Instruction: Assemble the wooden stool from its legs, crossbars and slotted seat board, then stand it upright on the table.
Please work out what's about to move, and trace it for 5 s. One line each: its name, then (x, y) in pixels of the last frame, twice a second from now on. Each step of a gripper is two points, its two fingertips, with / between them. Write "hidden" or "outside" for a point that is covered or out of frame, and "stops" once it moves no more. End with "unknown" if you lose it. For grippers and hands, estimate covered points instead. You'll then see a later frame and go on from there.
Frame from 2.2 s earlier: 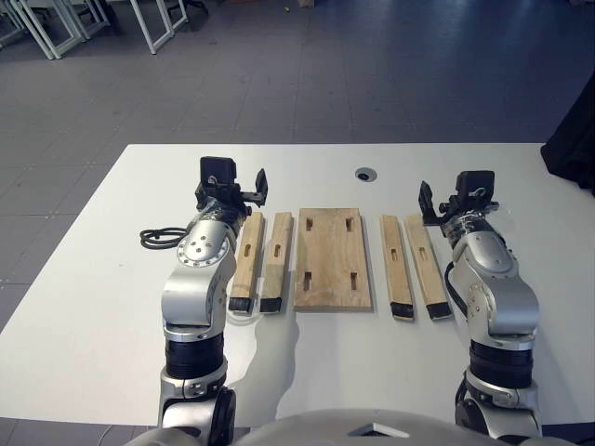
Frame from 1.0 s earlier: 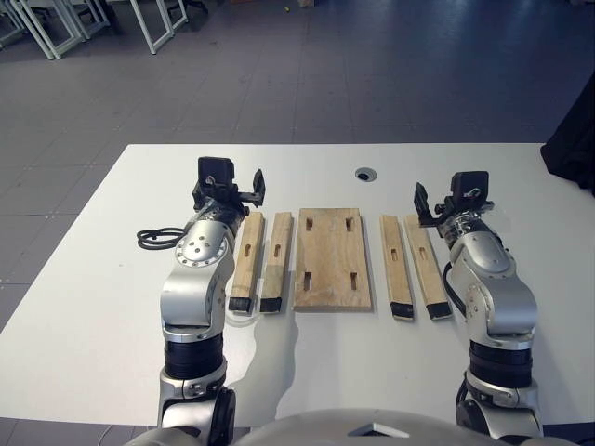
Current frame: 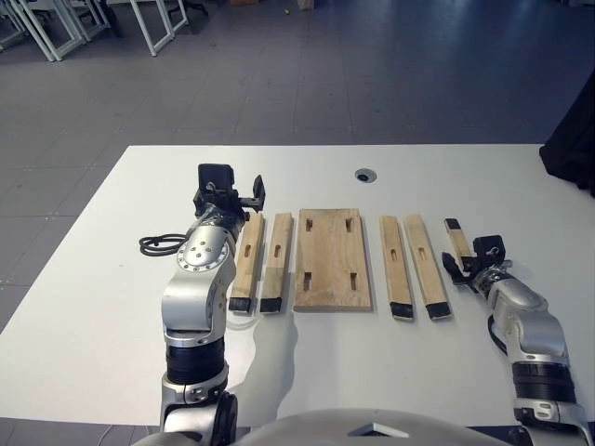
short wooden crossbar with black ends: (461, 246) (461, 246) (421, 189) (348, 181) (327, 187) (281, 187) (226, 187) (229, 204) (231, 222) (234, 240) (234, 229)
left gripper: (205, 178)/(259, 176) (205, 178)/(261, 176) (282, 157)/(284, 178) (334, 150)/(316, 182) (337, 165)/(322, 181) (289, 170)/(278, 181) (228, 172)/(221, 180) (227, 185)/(226, 192) (227, 199)/(231, 203) (226, 212)/(236, 215) (218, 184)/(240, 185)
right gripper: (443, 253)/(483, 247) (452, 252)/(478, 248) (416, 198)/(435, 192) (345, 195)/(364, 186) (327, 203)/(345, 194) (327, 211)/(352, 197) (328, 221)/(363, 202) (333, 220)/(371, 201) (337, 219)/(378, 200) (342, 218)/(385, 199) (343, 217)/(386, 198)

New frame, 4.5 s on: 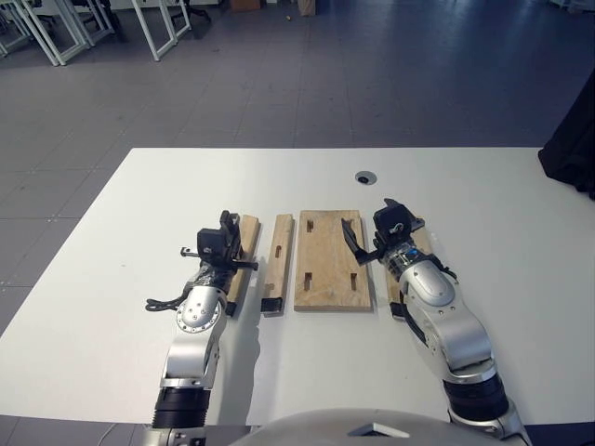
short wooden crossbar with black ends: (234, 240) (234, 229) (234, 219) (229, 217) (218, 227) (207, 237) (223, 220) (277, 160) (309, 125) (324, 112) (325, 116)
slotted wooden leg: (239, 265) (243, 259) (247, 254) (247, 251) (242, 250) (237, 249) (255, 225) (309, 169) (344, 135) (365, 123) (369, 129)
left gripper: (226, 212)/(236, 215) (218, 184)/(240, 185) (211, 155)/(244, 155) (208, 156)/(246, 155) (212, 200)/(245, 199) (217, 244)/(243, 244) (238, 251)/(261, 252) (284, 201)/(306, 203) (311, 175)/(333, 181) (325, 169)/(347, 178) (320, 192)/(354, 201)
right gripper: (342, 218)/(385, 199) (343, 217)/(386, 198) (344, 216)/(387, 197) (346, 216)/(390, 198) (350, 217)/(394, 201) (354, 219)/(399, 204) (353, 201)/(389, 198) (346, 156)/(357, 177) (337, 134)/(341, 165) (330, 131)/(338, 159) (335, 138)/(342, 156)

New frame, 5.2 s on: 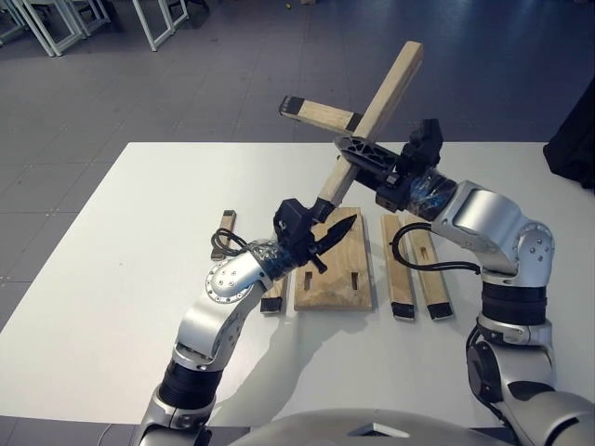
short wooden crossbar with black ends: (322, 115) (380, 95) (394, 88) (399, 105) (397, 133) (398, 137) (382, 147) (356, 165) (354, 183) (344, 193) (341, 197)
slotted wooden leg: (368, 131) (423, 112) (436, 103) (444, 118) (442, 146) (440, 151) (425, 161) (401, 177) (391, 196) (381, 205) (379, 209)
slotted wooden leg: (277, 262) (277, 262) (277, 262) (265, 259) (254, 256) stops
slotted wooden seat board: (332, 258) (332, 258) (331, 258) (331, 258) (333, 258) (330, 257) (322, 264) (312, 276) stops
left gripper: (314, 204)/(356, 215) (308, 223)/(320, 253) (306, 240)/(312, 271) (293, 252)/(296, 279) (296, 239)/(301, 268) (301, 241)/(305, 273) (291, 247)/(294, 276) (276, 249)/(279, 273) (275, 248)/(279, 273) (277, 250)/(281, 273) (281, 253)/(284, 276)
right gripper: (336, 140)/(342, 155) (386, 124)/(392, 138) (393, 124)/(399, 138) (397, 147)/(408, 151) (396, 176)/(411, 170) (395, 178)/(410, 173) (384, 188)/(396, 181) (366, 204)/(374, 195) (359, 220)/(369, 212) (350, 230)/(362, 220) (348, 235)/(361, 223)

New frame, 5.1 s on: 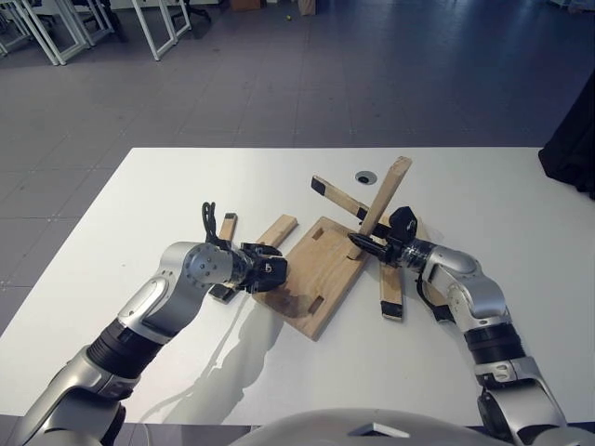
short wooden crossbar with black ends: (341, 198) (346, 199) (347, 201) (348, 204) (348, 204) (348, 204) (347, 205) (328, 211) (309, 217) stops
slotted wooden leg: (379, 209) (387, 210) (389, 211) (389, 216) (391, 214) (391, 213) (390, 214) (364, 201) (338, 189) stops
slotted wooden seat board: (317, 276) (322, 279) (322, 281) (320, 284) (322, 285) (323, 285) (323, 285) (336, 286) (350, 286) stops
slotted wooden leg: (392, 269) (392, 269) (392, 269) (392, 269) (392, 269) (392, 269) (392, 269) (403, 265) (414, 261) stops
slotted wooden leg: (430, 269) (432, 269) (432, 269) (432, 269) (432, 269) (432, 269) (437, 267) (398, 204) (345, 150) (283, 190) (261, 211)
left gripper: (282, 254)/(284, 277) (286, 258)/(289, 280) (287, 259)/(288, 282) (288, 259)/(284, 286) (277, 236)/(283, 265) (257, 250)/(263, 274) (259, 270)/(263, 298) (296, 237)/(300, 262) (330, 196)/(332, 215) (318, 183)/(311, 190) (288, 201)/(286, 209)
right gripper: (348, 235)/(362, 223) (376, 252)/(393, 233) (426, 179)/(452, 165) (446, 82)/(476, 82) (476, 103)/(510, 108) (432, 250)/(470, 245) (430, 285)/(457, 280) (410, 248)/(433, 238) (377, 219)/(398, 201) (343, 243)/(358, 219) (379, 230)/(386, 208)

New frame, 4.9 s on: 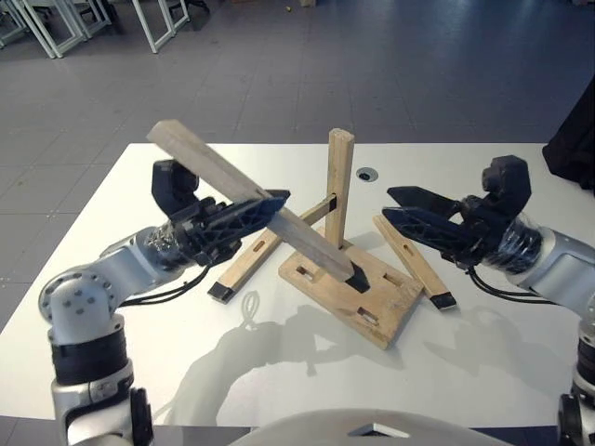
short wooden crossbar with black ends: (309, 217) (312, 216) (311, 216) (311, 216) (310, 216) (309, 216) (308, 216) (309, 216) (313, 212) (316, 208) (316, 207)
slotted wooden leg: (260, 203) (265, 240) (263, 240) (261, 240) (264, 237) (266, 235) (267, 233) (267, 230) (275, 227) (278, 223) (275, 218)
left gripper: (289, 193)/(284, 201) (282, 233)/(296, 244) (281, 233)/(294, 245) (280, 232)/(293, 246) (281, 232)/(295, 245) (283, 231)/(297, 243) (283, 230)/(299, 241) (283, 227)/(298, 237) (288, 225)/(304, 236) (290, 220)/(305, 234) (288, 215)/(303, 229)
right gripper: (382, 211)/(387, 190) (368, 308)/(385, 279) (368, 308)/(384, 278) (367, 308)/(383, 278) (367, 307)/(382, 277) (367, 306)/(382, 277) (366, 306)/(381, 277) (365, 304)/(380, 277) (364, 303)/(381, 276) (361, 303)/(381, 277) (359, 308)/(380, 279)

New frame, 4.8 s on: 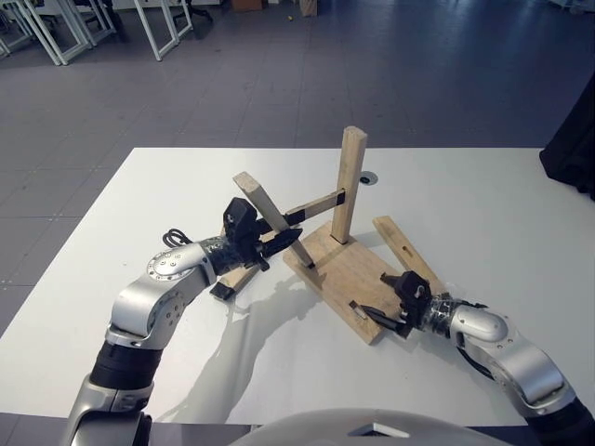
short wooden crossbar with black ends: (315, 207) (318, 206) (322, 204) (325, 203) (326, 203) (330, 204) (334, 205) (336, 205) (325, 200) (325, 198) (338, 201)
slotted wooden leg: (348, 185) (352, 184) (357, 184) (361, 184) (362, 184) (366, 184) (369, 184) (371, 184) (359, 178) (360, 178) (377, 185)
slotted wooden seat board: (347, 282) (349, 281) (351, 281) (353, 281) (353, 281) (356, 280) (358, 280) (359, 280) (349, 273) (343, 272) (345, 277)
slotted wooden leg: (274, 220) (277, 216) (280, 211) (287, 213) (287, 213) (292, 212) (296, 211) (298, 211) (287, 205) (286, 199) (297, 196)
left gripper: (287, 216)/(302, 230) (290, 214)/(304, 227) (292, 211)/(306, 223) (297, 212)/(312, 226) (298, 213)/(313, 226) (301, 213)/(317, 225) (304, 213)/(320, 225) (305, 212)/(322, 224) (295, 205)/(311, 218) (280, 196)/(294, 214) (266, 187)/(276, 213)
right gripper: (360, 306)/(380, 278) (359, 311)/(379, 282) (358, 316)/(377, 285) (354, 288)/(372, 261) (339, 149)/(354, 142) (332, 165)/(347, 159) (325, 182)/(340, 175) (372, 207)/(387, 200) (379, 192)/(387, 185) (359, 212)/(364, 203) (357, 276)/(363, 264)

